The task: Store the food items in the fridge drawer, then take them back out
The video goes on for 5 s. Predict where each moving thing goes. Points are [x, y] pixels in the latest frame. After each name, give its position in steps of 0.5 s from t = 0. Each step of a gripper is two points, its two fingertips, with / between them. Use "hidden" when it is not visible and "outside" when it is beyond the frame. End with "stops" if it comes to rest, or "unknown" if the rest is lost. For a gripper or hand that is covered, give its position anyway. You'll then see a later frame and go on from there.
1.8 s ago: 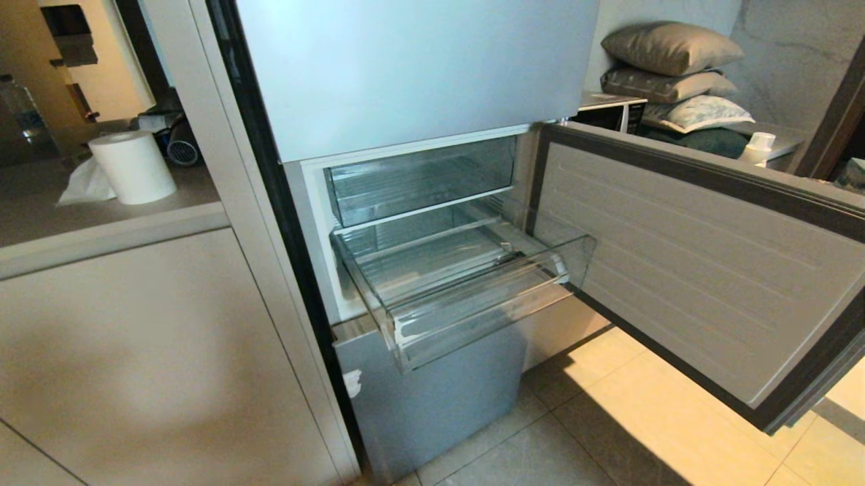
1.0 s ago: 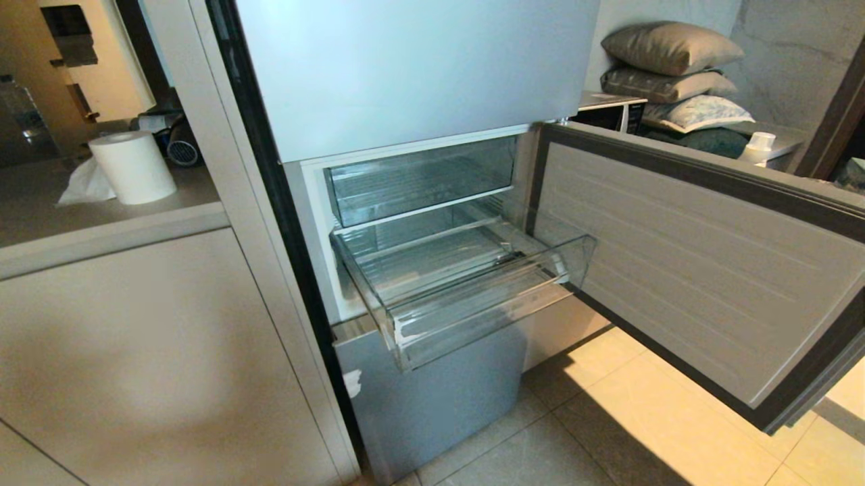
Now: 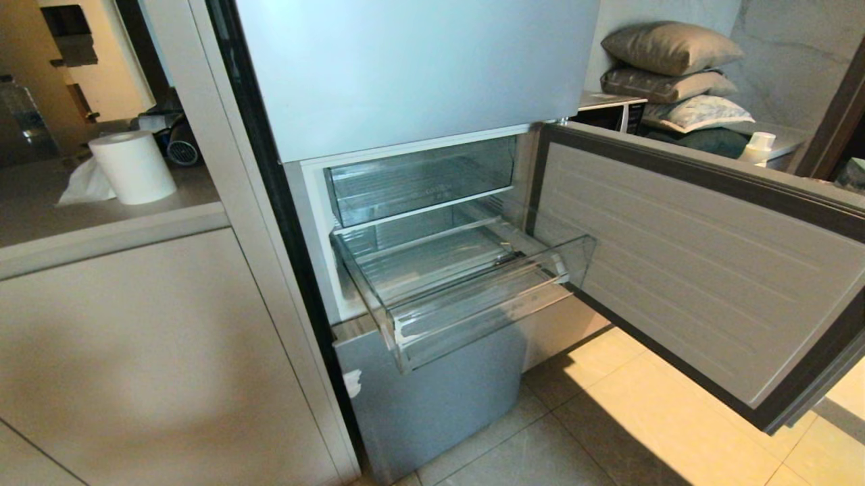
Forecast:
clear plastic fridge drawer: [457, 281] [457, 281] [457, 281] [457, 281] [457, 281] [457, 281] [461, 281] [469, 280] [477, 280] [502, 279] [510, 285]

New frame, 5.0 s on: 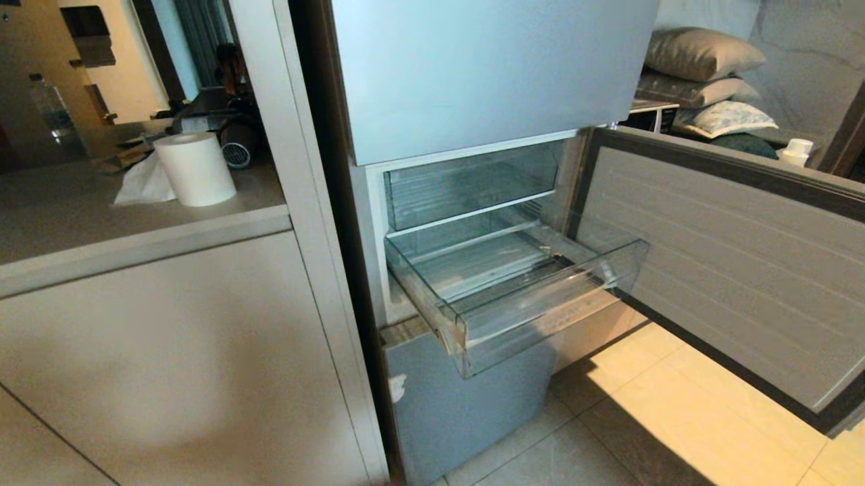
small orange pumpkin: hidden hidden hidden [845, 400] [696, 320] [602, 293] [570, 299] [560, 305] [568, 323] stops
clear plastic fridge drawer: [510, 285] [514, 323] [521, 347] stops
right gripper: outside outside outside [811, 396]/[816, 413] [664, 318]/[671, 330] [577, 291]/[584, 301] [549, 298]/[556, 308] [541, 302]/[548, 313] [538, 301]/[553, 319] [553, 282]/[564, 298] outside

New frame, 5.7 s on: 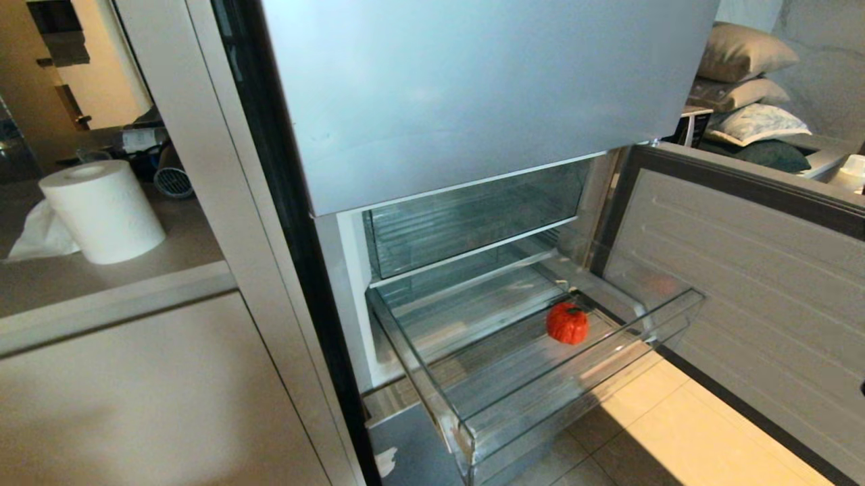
small orange pumpkin: [568, 323] [568, 323] [568, 323] [568, 323] [549, 319] [493, 312] stops
clear plastic fridge drawer: [522, 350] [522, 350] [522, 350] [522, 350] [501, 348] [444, 347] stops

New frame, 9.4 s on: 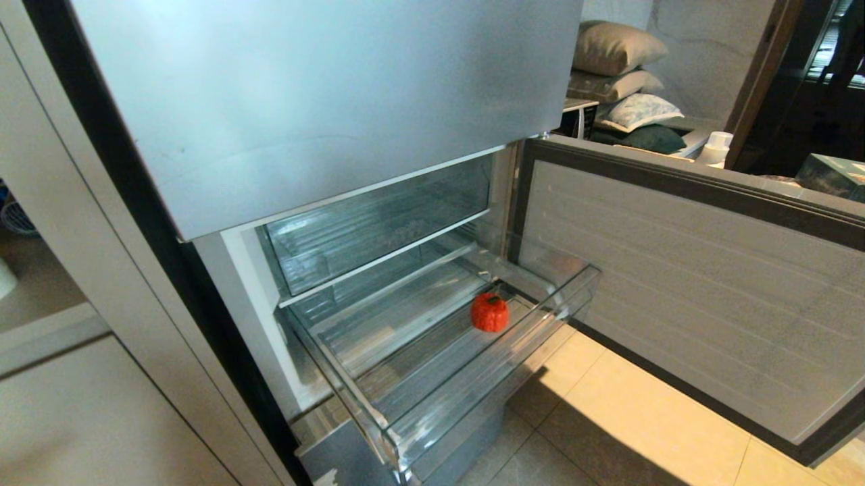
red apple: hidden [666, 126] [547, 191] [492, 237] [458, 269] [445, 294] [438, 324] [434, 326] stops
right gripper: outside [631, 109]/[639, 134] [515, 180]/[521, 198] [464, 229]/[472, 244] [431, 265]/[439, 278] [420, 291]/[429, 303] [415, 296]/[432, 312] [465, 331]/[480, 344] [515, 367]/[528, 376] [543, 403]/[553, 409] [492, 385]/[499, 390]

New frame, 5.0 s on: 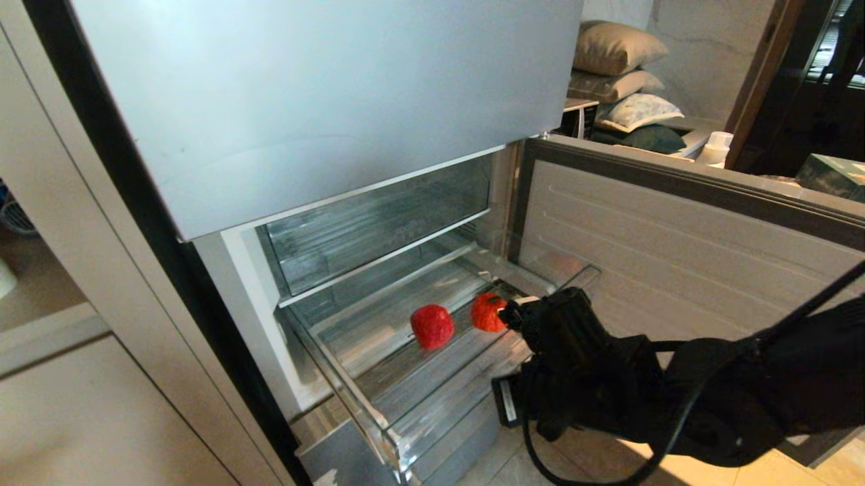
small orange pumpkin: [489, 312] [447, 283] [415, 261] [411, 258] [411, 258] [411, 258] [411, 258] [412, 252] [415, 236] [418, 225] [418, 225]
red apple: [431, 327] [404, 301] [366, 274] [356, 254] [352, 247] [354, 246] [354, 246] [358, 241] [365, 227] [370, 217] [370, 217]
clear plastic fridge drawer: [441, 347] [403, 310] [378, 283] [374, 279] [374, 279] [374, 279] [374, 279] [379, 271] [387, 253] [392, 240] [392, 240]
right gripper: [492, 385]/[499, 390] [440, 324]/[445, 331] [435, 312]/[441, 318] [474, 337]/[481, 344] [747, 349]/[755, 357] outside outside outside outside outside outside

